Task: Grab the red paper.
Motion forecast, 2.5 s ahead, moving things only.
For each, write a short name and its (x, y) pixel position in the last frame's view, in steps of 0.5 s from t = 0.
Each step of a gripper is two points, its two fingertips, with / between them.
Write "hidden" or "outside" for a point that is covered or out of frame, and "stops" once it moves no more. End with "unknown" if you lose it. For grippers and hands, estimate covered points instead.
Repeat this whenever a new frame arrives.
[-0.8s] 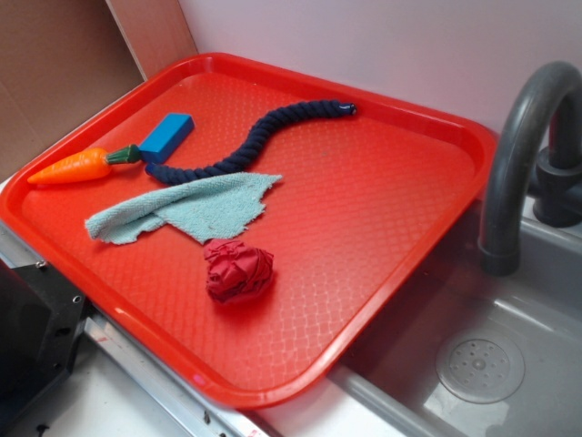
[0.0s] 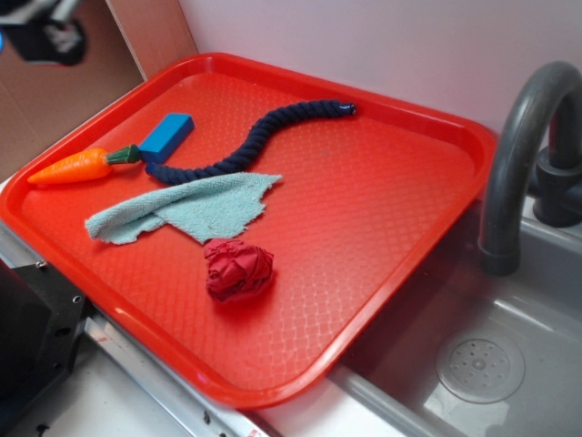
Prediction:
crumpled red paper: (238, 270) (238, 270) (238, 270) (224, 273) (216, 286) (211, 285)
robot's right gripper: (2, 59)/(68, 62) (153, 135)/(223, 140) (193, 217)/(255, 238) (217, 271)/(274, 301) (224, 277)/(274, 303) (225, 278)/(262, 296)

